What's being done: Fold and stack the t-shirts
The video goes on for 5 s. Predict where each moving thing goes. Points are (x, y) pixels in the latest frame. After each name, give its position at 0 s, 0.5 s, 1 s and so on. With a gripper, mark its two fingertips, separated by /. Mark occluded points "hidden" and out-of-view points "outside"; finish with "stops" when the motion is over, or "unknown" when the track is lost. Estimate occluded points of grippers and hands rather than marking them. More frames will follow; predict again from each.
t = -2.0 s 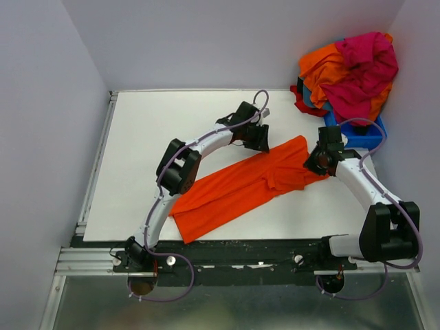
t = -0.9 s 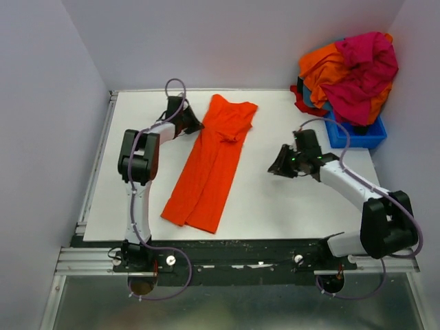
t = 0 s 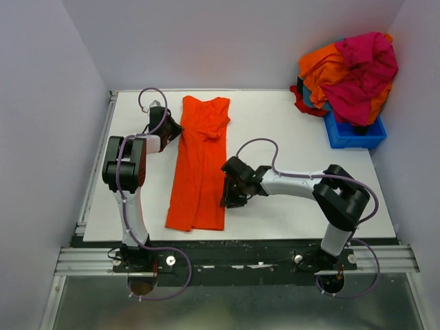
orange t-shirt: (200, 164) (200, 164) (215, 162) (226, 161) (228, 161) (228, 161) (229, 162) (230, 162) (230, 161) (231, 155) (231, 142)
robot's left gripper: (182, 128)/(182, 128) (183, 127)/(183, 127) (196, 126)/(196, 126) (210, 128)/(216, 123) (186, 148)/(201, 141) (176, 195)/(192, 188) (185, 210)/(197, 205) (195, 217)/(204, 214) (200, 220)/(200, 220) (205, 201)/(205, 201) (205, 156)/(205, 156)
robot's right gripper: (221, 204)/(228, 206) (225, 202)/(225, 202) (240, 198)/(240, 198) (253, 199)/(254, 199) (255, 214)/(260, 215) (249, 222)/(252, 223) (253, 224)/(253, 224) (254, 224)/(254, 224) (255, 224)/(255, 224) (257, 206)/(257, 206) (258, 161)/(258, 161)

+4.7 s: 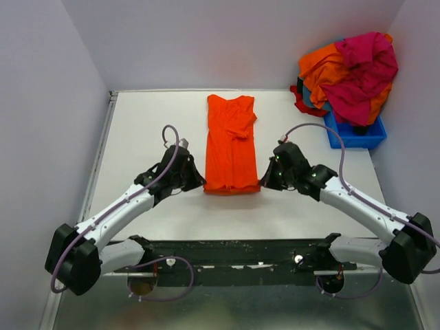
orange t-shirt: (231, 145) (232, 141) stops
robot's left gripper: (206, 181)/(206, 181) (206, 149)/(206, 149) (208, 136)/(208, 136) (195, 137)/(211, 129) (199, 156)/(210, 152) (206, 170)/(213, 167) (206, 170)/(213, 167) (207, 172)/(210, 171) (206, 177)/(206, 177) (205, 171)/(210, 170) (208, 175)/(212, 173)
robot's right gripper: (261, 183)/(261, 183) (256, 153)/(256, 153) (256, 141)/(256, 141) (255, 140)/(266, 143) (260, 164)/(266, 165) (255, 170)/(260, 171) (253, 172)/(256, 173) (254, 173)/(254, 173) (255, 176)/(255, 176) (256, 172)/(256, 172) (256, 173)/(256, 173)

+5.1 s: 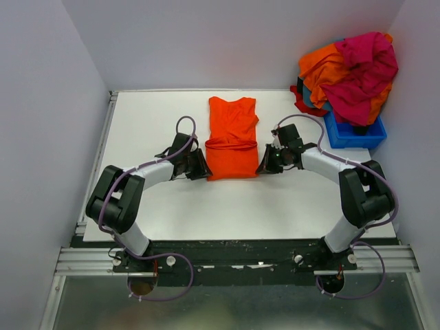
orange t-shirt: (232, 139) (232, 139) (233, 137) (236, 148) (239, 161) (237, 157) (236, 156) (238, 160) stops
robot's left gripper: (208, 176)/(212, 174) (208, 177)/(211, 175) (212, 170)/(212, 170) (213, 174)/(213, 174) (212, 183)/(212, 183) (207, 146)/(207, 146) (208, 145)/(208, 145) (211, 175)/(211, 175) (215, 184)/(215, 184) (216, 185)/(216, 185) (216, 157)/(216, 157)
robot's right gripper: (256, 173)/(256, 173) (256, 172)/(256, 172) (258, 171)/(258, 171) (267, 182)/(267, 182) (274, 187)/(274, 187) (264, 146)/(264, 146) (267, 150)/(267, 150) (274, 181)/(274, 181) (277, 190)/(277, 190) (278, 186)/(278, 186) (272, 159)/(272, 159)

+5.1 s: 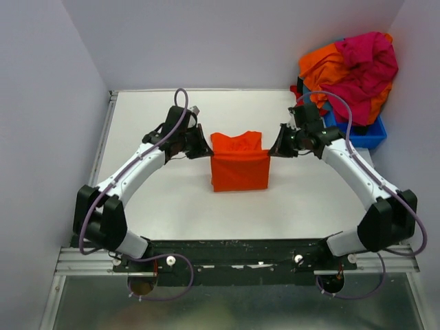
orange t-shirt: (239, 162) (240, 151) (239, 147) (239, 147) (240, 147) (239, 168) (239, 179) (239, 179) (239, 179) (245, 179) (285, 184)
robot's left gripper: (214, 154)/(214, 154) (215, 133)/(215, 133) (204, 127)/(217, 121) (205, 137)/(217, 131) (214, 132)/(217, 130) (216, 150)/(216, 150) (213, 160)/(221, 157) (210, 161)/(218, 157) (210, 164)/(215, 162) (221, 163)/(221, 163) (261, 169)/(261, 169)
robot's right gripper: (269, 154)/(269, 154) (264, 126)/(264, 126) (250, 116)/(263, 121) (255, 127)/(267, 131) (254, 133)/(260, 136) (260, 162)/(262, 163) (263, 161)/(270, 164) (258, 161)/(263, 163) (259, 161)/(259, 161) (264, 162)/(264, 162) (304, 165)/(304, 165)

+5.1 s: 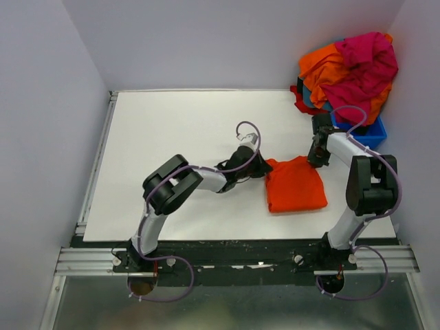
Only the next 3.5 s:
orange t-shirt: (295, 185) (324, 182) (334, 175) stops
robot's left gripper: (272, 168)/(272, 168) (297, 166)/(297, 166) (308, 160)/(308, 160) (291, 160)/(302, 157) (264, 143)/(280, 142) (207, 150)/(229, 150) (177, 175)/(198, 176) (176, 174)/(196, 176)
robot's right gripper: (316, 167)/(316, 167) (345, 165)/(345, 165) (354, 154)/(355, 154) (359, 148)/(369, 153) (332, 135)/(344, 142) (283, 140)/(303, 141) (278, 169)/(295, 167) (279, 166)/(296, 165)

